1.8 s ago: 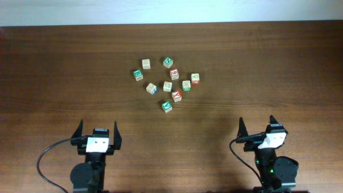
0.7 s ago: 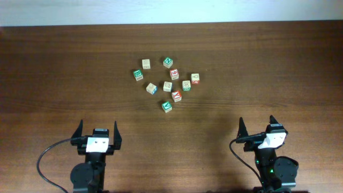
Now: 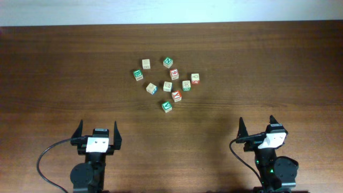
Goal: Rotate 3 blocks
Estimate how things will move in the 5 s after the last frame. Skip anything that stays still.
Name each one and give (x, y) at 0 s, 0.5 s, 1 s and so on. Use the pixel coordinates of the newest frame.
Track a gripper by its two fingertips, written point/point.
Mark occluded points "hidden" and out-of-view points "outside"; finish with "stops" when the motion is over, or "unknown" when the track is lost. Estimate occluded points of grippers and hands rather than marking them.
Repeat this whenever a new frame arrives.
robot's left gripper: (84, 121)/(114, 122) (84, 121)/(114, 122) (84, 121)/(114, 122) (84, 121)/(114, 122) (84, 121)/(114, 122) (81, 117)/(112, 117) (86, 63)/(116, 67) (106, 55)/(133, 59) (100, 71)/(125, 65) stops
robot's right gripper: (241, 118)/(269, 116) (241, 118)/(269, 116) (241, 118)/(269, 116) (241, 118)/(269, 116) (242, 118)/(270, 116) (240, 118)/(268, 114) (230, 82)/(255, 75) (191, 78)/(211, 72) (170, 93)/(186, 87) (172, 91)/(182, 88) (171, 96)/(180, 92)

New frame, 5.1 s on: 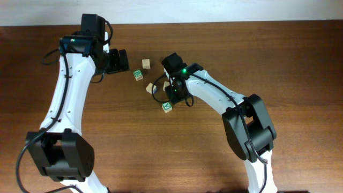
red Y letter block: hidden (186, 99) (193, 120) hidden hidden hidden (210, 124) stops
green V letter block: (167, 107) (167, 107) (167, 107) (167, 107) (167, 107) (169, 108) (170, 110) (182, 118) (196, 127) stops
robot's left gripper: (99, 72)/(126, 65) (99, 71)/(125, 65) (99, 71)/(125, 65) (99, 69)/(125, 62) (99, 68)/(125, 62) (91, 69)/(117, 61) stops
robot's right gripper: (172, 98)/(181, 94) (179, 94)/(184, 93) (191, 123)/(195, 122) (204, 123)/(208, 123) (206, 127)/(216, 127) (159, 105)/(173, 100) (165, 106)/(170, 104) (181, 120)/(185, 119) (191, 126)/(199, 125) (178, 98)/(190, 95) (178, 82)/(190, 80)

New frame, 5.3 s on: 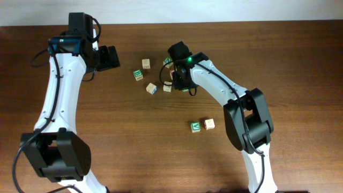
wooden block with red E face: (185, 87) (179, 113) (178, 117) (179, 117) (181, 121) (188, 126) stops
robot's right gripper: (182, 84)/(188, 83) (177, 118)/(181, 118) (177, 117)/(185, 116) (173, 111)/(183, 110) (178, 118)/(183, 118) (185, 123)/(192, 123) (186, 125)/(194, 124) (191, 117)/(192, 117) (200, 122)/(202, 121) (199, 136)/(201, 136) (203, 129)/(203, 129)

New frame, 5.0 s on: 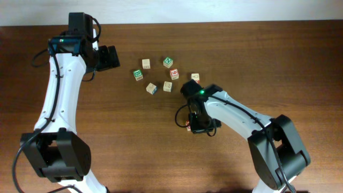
robot's right gripper: (203, 129)/(203, 129) (195, 111)/(197, 111) (196, 117)/(198, 117) (200, 123)/(202, 123) (201, 123)/(202, 123) (200, 122)/(202, 122) (198, 118)/(204, 118) (174, 117)/(179, 116) (180, 119)/(183, 119) (183, 120)/(186, 120) (181, 123)/(184, 122)

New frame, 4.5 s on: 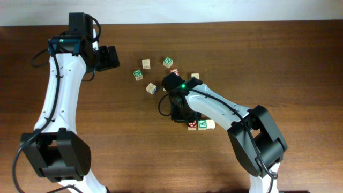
pale wooden picture block: (168, 86) (168, 86) (168, 86) (168, 86) (169, 89) (175, 104) (182, 120) (185, 124) (185, 124) stops
robot's right gripper: (183, 120)/(186, 120) (181, 123)/(184, 122) (186, 123)/(189, 123) (158, 76)/(172, 76) (167, 83)/(173, 83) (174, 111)/(180, 111) (177, 117)/(184, 116) (180, 122)/(189, 120) (177, 109)/(178, 109) (182, 118)/(183, 118) (181, 107)/(181, 107)

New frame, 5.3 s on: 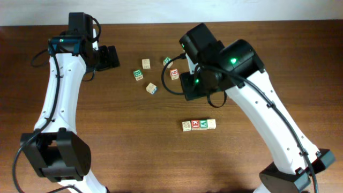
red Y letter block: (212, 124) (212, 124) (212, 124) (212, 124) (212, 124) (212, 124) (212, 124) (212, 124) (211, 124) (202, 126) (193, 128)
green V letter block: (204, 124) (204, 124) (204, 124) (204, 124) (204, 124) (204, 124) (204, 124) (204, 124) (203, 125) (194, 126) (185, 128)
wooden block with red E face: (195, 125) (195, 125) (195, 125) (195, 125) (195, 125) hidden (195, 125) (195, 125) (194, 125) (186, 126) (177, 127)
pale wooden picture block: (186, 126) (187, 126) (187, 126) (187, 126) (187, 126) hidden (187, 101) stops
robot's left gripper: (89, 69)/(116, 61) (89, 69)/(116, 61) (89, 69)/(116, 61) (89, 69)/(116, 61) (89, 69)/(116, 61) (89, 69)/(116, 61) (89, 69)/(116, 61) (100, 68)/(125, 60) (152, 79)/(175, 78) (151, 78)/(175, 77) (146, 83)/(171, 82)
robot's right gripper: (191, 92)/(191, 92) (172, 116)/(173, 115) (175, 123)/(176, 123) (180, 122)/(180, 122) (181, 121)/(181, 121) (185, 129)/(186, 129) (187, 88)/(188, 88) (251, 78)/(252, 78) (232, 116)/(232, 116) (213, 122)/(213, 122) (198, 127)/(199, 127)

